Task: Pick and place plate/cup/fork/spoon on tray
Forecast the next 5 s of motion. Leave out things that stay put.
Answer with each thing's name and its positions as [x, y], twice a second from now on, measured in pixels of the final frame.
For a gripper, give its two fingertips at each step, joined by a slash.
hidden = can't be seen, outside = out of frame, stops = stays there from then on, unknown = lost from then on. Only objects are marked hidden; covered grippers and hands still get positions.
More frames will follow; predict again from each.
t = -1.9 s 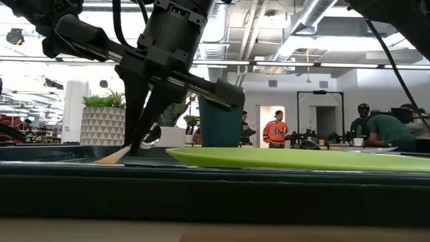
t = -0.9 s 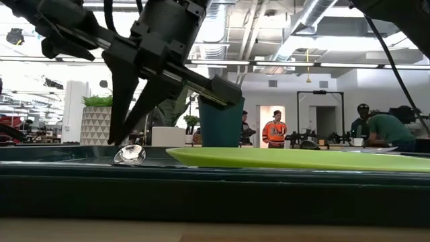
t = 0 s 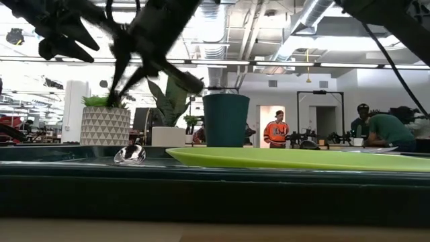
robot's left gripper: [94, 61]/[99, 50] [92, 77]/[92, 71] [101, 86]/[101, 86] [96, 118]/[96, 118] [112, 147]/[112, 147] [126, 157]/[126, 157] [101, 125]/[101, 125] [110, 41]/[110, 41] [97, 32]/[97, 30] [97, 39]/[97, 27] [96, 39]/[97, 27]
robot's right gripper: [107, 104]/[107, 104] outside outside outside outside outside outside outside outside outside outside

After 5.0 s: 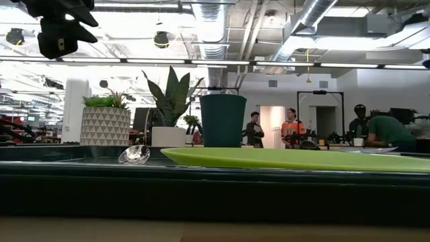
fork with peach handle: hidden hidden [227, 13] [69, 35] [54, 113] [59, 133] [62, 135] [66, 137] [63, 144] [55, 150] [64, 145]
robot's left gripper: [96, 39]/[97, 27] [94, 38]/[94, 25] [81, 16]/[79, 1] [74, 7]/outside [73, 14]/outside [75, 20]/[72, 5] [76, 21]/[74, 7] [77, 22]/[75, 8] stops
robot's right gripper: outside outside outside [91, 40]/[97, 44] [50, 102]/[57, 107] [65, 125]/[73, 129] [74, 127]/[87, 135] [73, 127]/[88, 135] [80, 132]/[94, 140] [39, 146]/[53, 155] [64, 138]/[82, 148]

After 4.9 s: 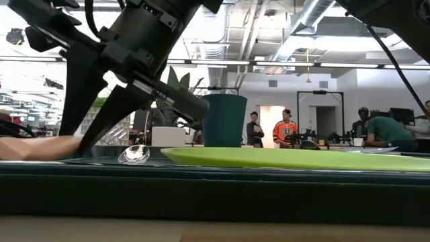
fork with peach handle: [60, 144] [77, 152] [90, 159] stops
robot's left gripper: [80, 23]/[78, 10] [80, 23]/[78, 10] [80, 23]/[78, 9] [90, 1]/outside outside outside outside outside [94, 16]/[84, 3] [96, 34]/[87, 23] [96, 43]/[88, 31]
robot's right gripper: [65, 138]/[80, 147] [71, 142]/[96, 155] [112, 10]/[132, 27] outside outside outside outside [359, 2]/[354, 15] [338, 40]/[332, 51] [329, 70]/[327, 78] [329, 71]/[327, 79]

